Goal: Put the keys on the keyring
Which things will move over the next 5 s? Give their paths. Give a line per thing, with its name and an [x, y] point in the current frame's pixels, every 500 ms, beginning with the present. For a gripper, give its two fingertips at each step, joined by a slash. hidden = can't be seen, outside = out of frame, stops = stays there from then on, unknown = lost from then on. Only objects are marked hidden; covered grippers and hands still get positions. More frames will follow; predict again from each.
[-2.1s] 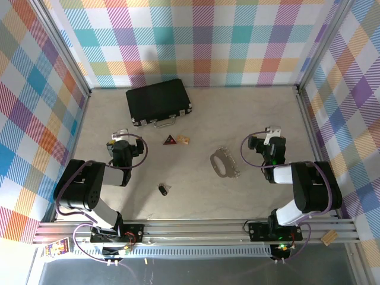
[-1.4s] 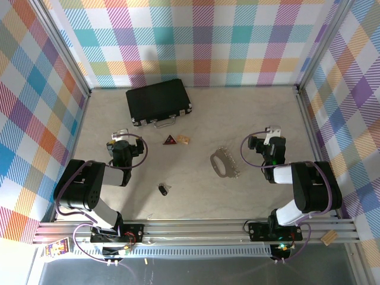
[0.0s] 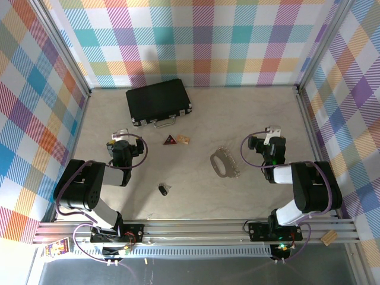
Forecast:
robot's left gripper: [116, 141]/[136, 138] [116, 141]/[136, 138] [116, 141]/[136, 138] [112, 132]/[133, 128] [132, 133]/[154, 130] [182, 162]/[200, 165] [193, 170]/[207, 172] [190, 171]/[203, 173] [186, 169]/[198, 173] [208, 179]/[219, 184] [222, 173]/[231, 176]
robot's right gripper: [255, 135]/[275, 137] [255, 135]/[275, 137] [254, 136]/[274, 137] [255, 129]/[276, 131] [248, 145]/[267, 152] [235, 163]/[252, 169] [229, 169]/[244, 175] [223, 173]/[236, 177] [220, 172]/[234, 176] [237, 162]/[254, 168] [247, 164]/[264, 173]

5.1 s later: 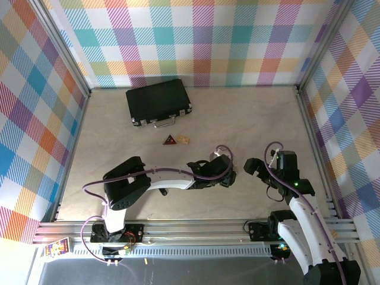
metal key organizer plate with rings: [223, 162] [223, 161] [222, 161] [222, 160] [221, 159] [219, 159] [216, 161] [213, 164] [210, 167] stops
robot's left gripper: [224, 173]/[232, 176] [228, 173]/[235, 175] [228, 173]/[233, 175] [227, 171]/[233, 173] [225, 171]/[231, 173] [224, 172]/[229, 173] [214, 178]/[219, 180] [199, 179]/[208, 184] [206, 181]/[214, 185] stops

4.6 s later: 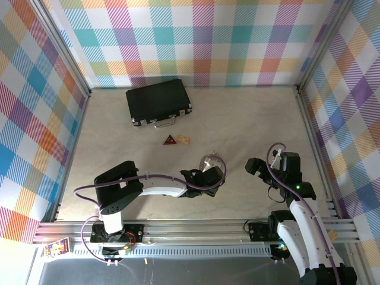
metal key organizer plate with rings: [210, 167] [210, 167] [210, 167] [210, 167] [209, 170] [207, 177] [204, 183] [203, 188] [198, 189] [196, 187] [202, 186]
robot's left gripper: [208, 180]/[215, 183] [208, 180]/[213, 182] [209, 181]/[213, 182] [209, 182]/[212, 183] [209, 183]/[209, 183] [204, 178]/[204, 178] [198, 174]/[198, 174] [199, 179]/[199, 180] [200, 179]/[200, 179] [199, 176]/[199, 177] [199, 181]/[199, 181]
robot's right gripper: [248, 164]/[264, 173] [248, 164]/[264, 173] [248, 164]/[264, 173] [248, 164]/[264, 173] [248, 164]/[264, 173] [246, 163]/[262, 170] [227, 167]/[238, 160] [215, 185]/[217, 175] [203, 191]/[203, 187] [203, 189]/[203, 185] [210, 187]/[211, 179]

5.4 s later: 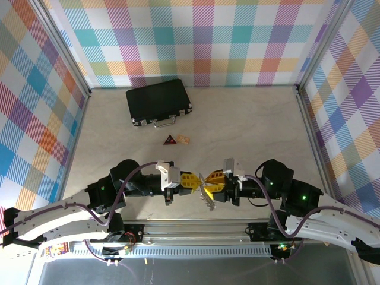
metal key organizer plate with rings: [206, 191] [207, 195] [201, 193] [200, 194] [202, 194] [204, 195] [204, 192] [204, 186] [203, 181] [204, 178] [207, 180]
robot's left gripper: [201, 182]/[201, 183] [202, 184]/[202, 184] [202, 185]/[202, 185] [202, 185]/[202, 186] [202, 186]/[202, 186] [203, 185]/[203, 185] [199, 168]/[203, 185] [194, 167]/[202, 194] [196, 170]/[202, 198] [199, 176]/[202, 201] [200, 183]/[201, 196]
robot's right gripper: [205, 189]/[205, 181] [204, 189]/[205, 183] [203, 187]/[203, 184] [202, 189]/[202, 186] [202, 188]/[202, 187] [203, 187]/[203, 186] [208, 177]/[208, 176] [207, 173]/[207, 173] stops

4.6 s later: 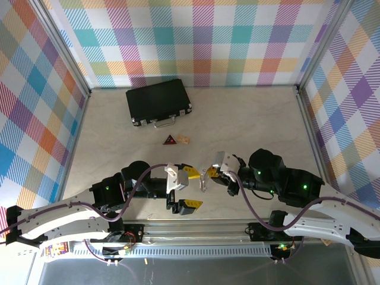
metal key organizer plate with rings: [204, 178] [208, 181] [205, 184] [201, 190] [200, 189] [199, 192] [199, 192] [198, 193] stops
robot's left gripper: [200, 177]/[202, 202] [198, 180]/[200, 193] [198, 176]/[201, 189] [198, 178]/[199, 187] [199, 181]/[200, 186] [199, 184]/[200, 186] [198, 186]/[199, 186] [194, 186]/[194, 186] [193, 185]/[193, 185] [194, 185]/[195, 185] [194, 184]/[195, 190]
robot's right gripper: [208, 172]/[208, 171] [209, 173]/[209, 173] [206, 179]/[206, 178] [204, 183]/[204, 183] [203, 186]/[203, 185] [202, 186]/[202, 185] [201, 187]/[201, 186] [205, 192]/[206, 177] [201, 191]/[202, 176] [197, 187]/[198, 182] [198, 187]/[198, 187]

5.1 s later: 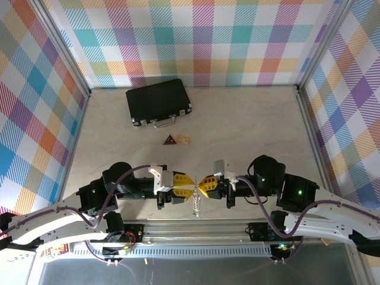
metal key organizer plate with rings: [197, 197] [195, 199] [196, 197] [197, 192] [197, 186] [194, 181] [181, 172] [163, 157] [149, 152] [144, 155] [139, 153]
robot's left gripper: [194, 184]/[194, 192] [192, 187]/[192, 196] [194, 190]/[194, 196] [198, 192]/[198, 193] [198, 185]/[198, 185] [193, 170]/[193, 170] [179, 156]/[179, 156] [158, 144]/[158, 144] [141, 140]/[141, 140] [139, 141]/[139, 141] [137, 142]/[137, 142]
robot's right gripper: [199, 188]/[199, 187] [198, 194]/[198, 193] [198, 194]/[198, 193] [199, 195]/[199, 194] [200, 196]/[200, 185] [196, 191]/[203, 163] [194, 165]/[209, 147] [186, 165]/[202, 154] [173, 177]/[186, 170] [156, 180]/[166, 173] [154, 186]/[160, 182]

